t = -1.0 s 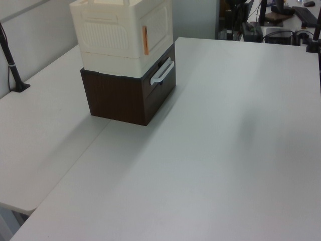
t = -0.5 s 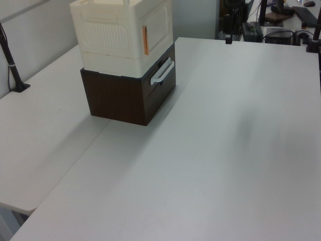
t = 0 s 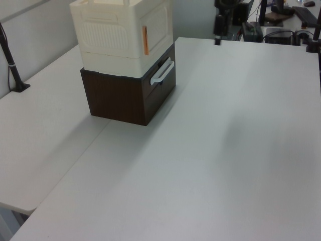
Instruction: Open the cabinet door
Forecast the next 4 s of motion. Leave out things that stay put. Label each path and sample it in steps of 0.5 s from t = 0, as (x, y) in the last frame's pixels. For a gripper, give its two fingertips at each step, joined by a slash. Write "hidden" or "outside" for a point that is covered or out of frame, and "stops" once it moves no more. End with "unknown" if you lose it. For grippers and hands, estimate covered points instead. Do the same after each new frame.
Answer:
cream cabinet door with orange handle: (155, 28) (155, 28) (155, 28) (156, 28) (156, 28) (170, 27) (185, 27) (193, 25) (196, 25)
gripper: (223, 36)/(217, 45) (178, 33)/(170, 42) (153, 31)/(144, 38) (146, 32)/(141, 36) (145, 32)/(143, 33) (169, 30)/(168, 31) (225, 20)/(223, 26) (256, 15)/(253, 21) (261, 19)/(256, 25)

